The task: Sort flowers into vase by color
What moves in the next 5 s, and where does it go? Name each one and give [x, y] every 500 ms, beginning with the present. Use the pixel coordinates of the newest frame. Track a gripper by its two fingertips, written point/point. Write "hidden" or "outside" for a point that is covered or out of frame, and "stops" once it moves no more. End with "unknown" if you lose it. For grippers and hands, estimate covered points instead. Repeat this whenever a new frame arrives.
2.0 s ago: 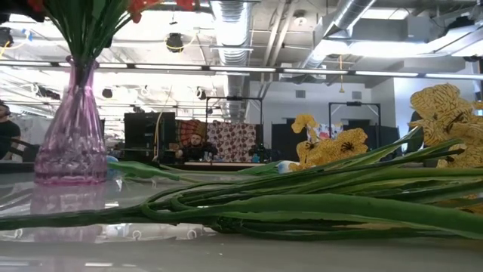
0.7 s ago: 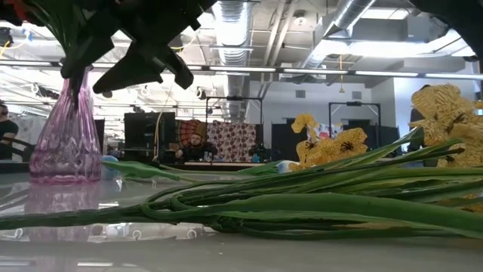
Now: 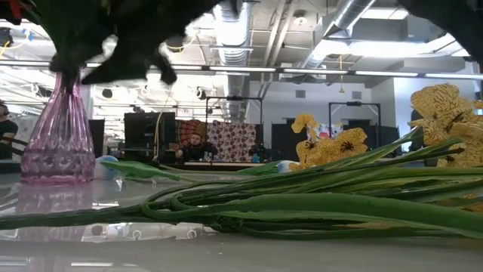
pink glass vase: [60, 131] [55, 131] [61, 131] [68, 131] [72, 131] stops
red flower bunch: [64, 33] [62, 33] [67, 33] [71, 33] [75, 33] [79, 32] [82, 32] [84, 32] stops
robot's left gripper: outside outside [80, 4]/[80, 4] [73, 29]/[73, 29] [78, 32]/[64, 18] [90, 15]/outside [73, 2]/outside [56, 41]/[45, 27] [21, 67]/[9, 54] outside outside
robot's right gripper: [60, 70]/[89, 83] [46, 70]/[75, 82] [66, 80]/[83, 85] [72, 84]/[89, 89] [68, 85]/[95, 92] [68, 90]/[95, 96] [94, 74]/[117, 83] [237, 79]/[245, 91] [363, 54]/[355, 65] [441, 124]/[425, 128] [448, 196]/[425, 194]

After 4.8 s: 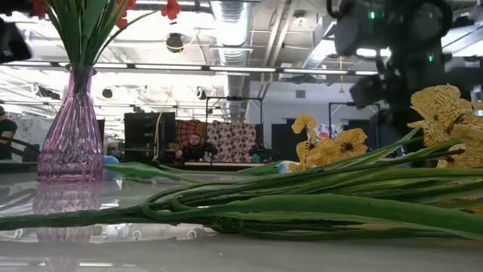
yellow flower bunch: [350, 154] [358, 156] hidden hidden hidden hidden hidden hidden [355, 4] [445, 2] [430, 2]
robot's left gripper: outside outside [35, 86]/[34, 81] [59, 79]/[60, 77] [60, 79]/[61, 76] [57, 80]/[59, 77] [53, 82]/[56, 78] [52, 82]/[54, 79] [51, 83]/[53, 79] [56, 81]/[57, 78] [60, 79]/[62, 77]
robot's right gripper: [441, 170]/[421, 171] [449, 203]/[432, 201] [354, 80]/[354, 82] outside outside outside outside outside outside outside [381, 73]/[381, 74]

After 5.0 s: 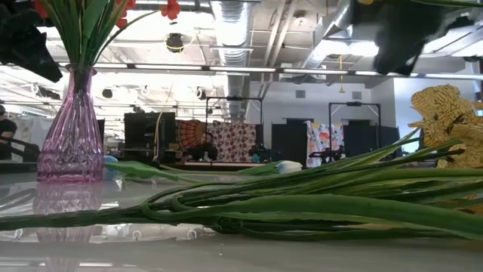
robot's left gripper: [60, 79]/[62, 77] [56, 81]/[58, 78] [55, 81]/[57, 78] [56, 81]/[58, 78] [76, 34]/[81, 28] outside outside outside outside [148, 145]/[131, 142] [105, 259]/outside
robot's right gripper: [381, 73]/[381, 74] outside outside outside outside outside outside outside outside outside outside

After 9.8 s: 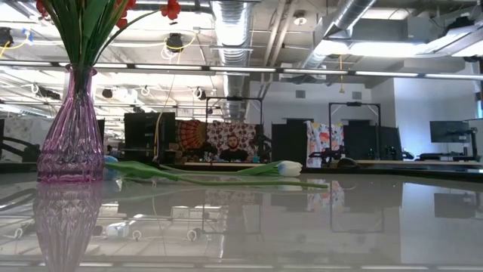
robot's left gripper: outside outside outside outside outside [176, 17]/[180, 11] [214, 110]/[216, 108] [219, 168]/[215, 169] [206, 174]/[206, 174] [233, 56]/[233, 56] outside

